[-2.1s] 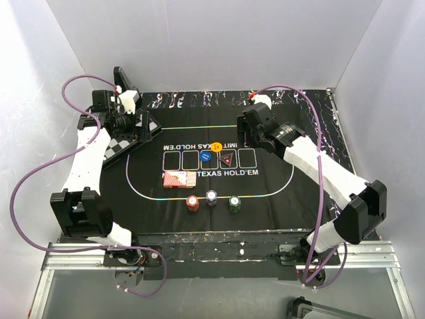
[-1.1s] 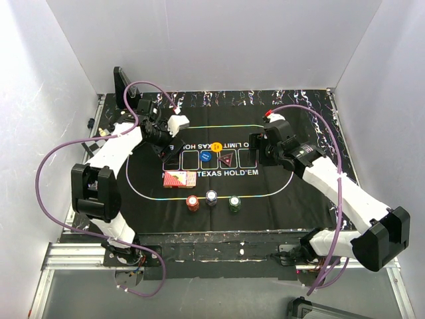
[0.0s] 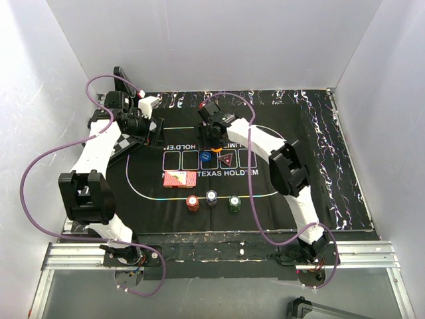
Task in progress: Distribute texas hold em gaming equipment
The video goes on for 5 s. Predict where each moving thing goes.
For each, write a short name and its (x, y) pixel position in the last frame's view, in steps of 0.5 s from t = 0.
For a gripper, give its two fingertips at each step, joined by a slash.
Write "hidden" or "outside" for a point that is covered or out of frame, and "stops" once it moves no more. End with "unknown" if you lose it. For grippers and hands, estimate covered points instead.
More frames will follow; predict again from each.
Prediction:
blue round blind button: (206, 156) (206, 156) (206, 156) hidden (184, 158) (184, 158) (183, 158) (182, 158) (176, 158) (171, 158) (171, 159)
left gripper: (154, 148)/(165, 146) (153, 148)/(164, 146) (152, 150)/(163, 148) (150, 154)/(161, 151) (157, 154)/(166, 150) (177, 160)/(181, 159) (180, 160)/(183, 160) (180, 160)/(183, 159) (173, 160)/(176, 159) stops
right gripper: (200, 148)/(207, 150) (200, 154)/(205, 154) (201, 154)/(205, 155) (178, 165)/(184, 166) (208, 144)/(213, 145) (228, 146)/(234, 148) (231, 146)/(236, 148) (229, 145)/(234, 147) (228, 147)/(234, 149) stops

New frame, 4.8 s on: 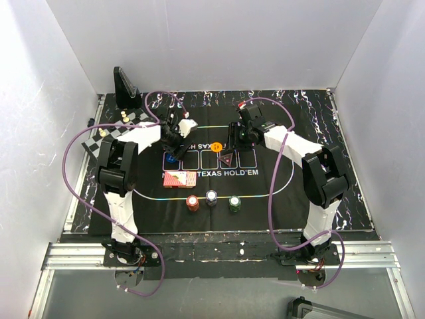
blue round blind button: (171, 158) (170, 159) (154, 165) (148, 165) stops
yellow round blind button: (216, 147) (216, 147) (216, 147) hidden hidden hidden hidden (214, 132) stops
red and black triangular marker: (226, 159) (226, 159) (226, 159) (226, 159) (226, 159) (226, 159) (226, 159) (226, 159) (230, 161) (239, 166) (250, 174)
left gripper: (175, 158)/(178, 159) (169, 163)/(172, 163) (154, 165)/(157, 165) (151, 160)/(155, 161) (153, 155)/(158, 156) stops
right gripper: (228, 148)/(233, 150) (228, 148)/(233, 150) (226, 151)/(231, 153) (213, 159)/(218, 159) (212, 156)/(217, 156) (212, 152)/(217, 152) (211, 139)/(216, 140) (214, 139)/(220, 140) (221, 145)/(227, 146) (230, 157)/(235, 157) (240, 169)/(244, 169)

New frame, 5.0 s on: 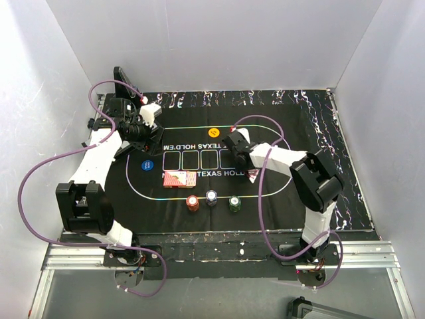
red and black triangular marker: (252, 175) (269, 186) (270, 186) (270, 186) hidden hidden hidden hidden hidden hidden hidden
left gripper: (150, 155)/(156, 155) (151, 162)/(158, 162) (161, 175)/(170, 174) (157, 174)/(169, 173) (142, 164)/(154, 162) (137, 164)/(150, 161) stops
right gripper: (241, 169)/(246, 169) (252, 178)/(258, 178) (239, 165)/(246, 166) (216, 179)/(226, 179) (185, 204)/(196, 200) (187, 210)/(198, 203) stops

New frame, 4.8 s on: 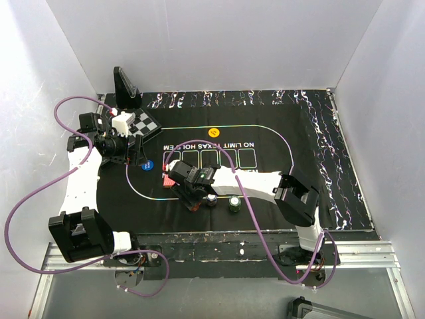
left gripper: (135, 165)/(148, 162) (134, 165)/(147, 163) (128, 161)/(141, 157) (122, 158)/(135, 153) (120, 157)/(133, 152) (120, 157)/(133, 153) (120, 157)/(133, 153) stops
right gripper: (189, 210)/(200, 203) (190, 208)/(199, 202) (175, 190)/(184, 186) (162, 177)/(170, 172) (157, 170)/(165, 166) (157, 169)/(165, 164) (156, 170)/(167, 164) (168, 159)/(181, 158) (183, 200)/(195, 194) (188, 210)/(198, 202) (188, 208)/(198, 201)

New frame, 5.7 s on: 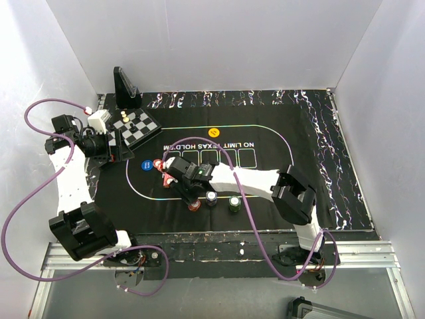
small pile of red poker chips: (194, 205) (194, 205) (194, 205) (194, 205) (194, 205) (194, 205) (194, 205) (194, 205) (194, 205) hidden (249, 182)
left gripper: (121, 161)/(134, 158) (121, 162)/(135, 159) (122, 164)/(135, 161) (122, 164)/(136, 161) (124, 166)/(138, 162) (132, 173)/(145, 170) (132, 172)/(144, 169) (131, 171)/(143, 169) (136, 171)/(148, 169) (152, 172)/(162, 170) (165, 174)/(176, 175)
right gripper: (189, 204)/(198, 199) (199, 175)/(208, 171) (220, 141)/(230, 137) (219, 140)/(231, 136) (211, 150)/(226, 145) (184, 196)/(197, 188) (187, 203)/(199, 196) (190, 212)/(200, 204) (192, 208)/(201, 202) (200, 191)/(209, 186) (244, 184)/(255, 182)

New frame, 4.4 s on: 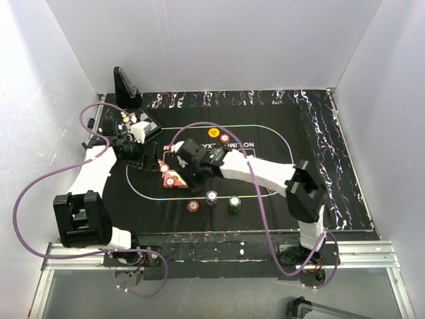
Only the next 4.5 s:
red poker chip: (170, 181) (170, 181) (170, 181) hidden hidden hidden hidden (157, 179) stops
small pile of red poker chips: hidden (248, 180) (258, 190) (261, 192) stops
left gripper: (149, 171)/(160, 169) (165, 173)/(176, 174) (166, 179)/(177, 180) (164, 182)/(172, 183) (157, 180)/(163, 181) (151, 174)/(158, 174) (144, 169)/(153, 167) (139, 166)/(150, 163) stops
right gripper: (193, 193)/(202, 187) (242, 182)/(253, 180) (252, 192)/(263, 190) (254, 193)/(267, 191) (251, 192)/(266, 190) (237, 187)/(251, 185) (223, 182)/(236, 180) (208, 189)/(221, 186) (205, 202)/(218, 196) (205, 205)/(216, 198)

